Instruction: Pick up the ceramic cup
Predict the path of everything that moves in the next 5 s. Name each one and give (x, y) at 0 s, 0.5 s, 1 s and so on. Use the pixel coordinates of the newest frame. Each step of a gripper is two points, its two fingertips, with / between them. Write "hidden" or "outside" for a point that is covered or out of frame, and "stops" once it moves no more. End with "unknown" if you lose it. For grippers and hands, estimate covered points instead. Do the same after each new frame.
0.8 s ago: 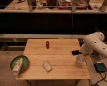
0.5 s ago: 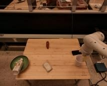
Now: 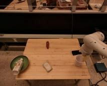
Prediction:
pale translucent cup: (80, 60) (80, 60) (80, 60) (80, 60) (80, 60) (80, 60) (80, 60) (80, 61) (80, 61) (80, 61) (77, 63)
robot's right gripper: (83, 61)/(80, 51) (83, 61)/(80, 51) (82, 61)/(80, 51) (82, 61)/(80, 51) (82, 61)/(79, 51) (82, 61)/(79, 51) (86, 63)/(82, 53) (88, 67)/(84, 57) (86, 68)/(82, 58) (85, 69)/(80, 60) (80, 67)/(79, 65)

